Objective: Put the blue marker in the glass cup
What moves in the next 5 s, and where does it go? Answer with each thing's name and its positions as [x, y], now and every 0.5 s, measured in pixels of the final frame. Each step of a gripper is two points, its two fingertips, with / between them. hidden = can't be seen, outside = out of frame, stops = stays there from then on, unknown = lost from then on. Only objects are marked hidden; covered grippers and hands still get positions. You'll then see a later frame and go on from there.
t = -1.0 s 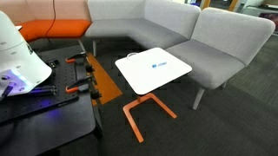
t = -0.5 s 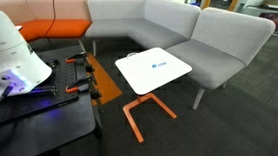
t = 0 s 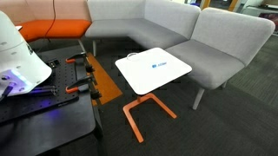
blue marker: [159, 65] [159, 65] [159, 65] [159, 65] [159, 65] [159, 65] [159, 65] [158, 65] [151, 56] [144, 46] [138, 43]
gripper: outside [143, 9]/[135, 6] [158, 30]/[150, 26] [162, 50]/[155, 44] [163, 58]/[157, 52] [165, 64]/[159, 58] [166, 67]/[161, 62] [164, 65]/[162, 63] [155, 59]/[154, 57] [149, 49]/[147, 48] [143, 47]/[141, 46]

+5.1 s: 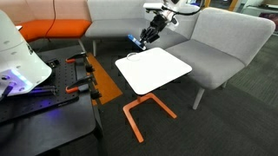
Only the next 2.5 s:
blue marker: [137, 42] [129, 45] [129, 53] [135, 64] stops
gripper: [141, 47]/[139, 46] [133, 51]/[131, 50] [132, 54]/[128, 51] [141, 48]/[133, 43] [149, 32]/[140, 28] [146, 26]/[137, 23]

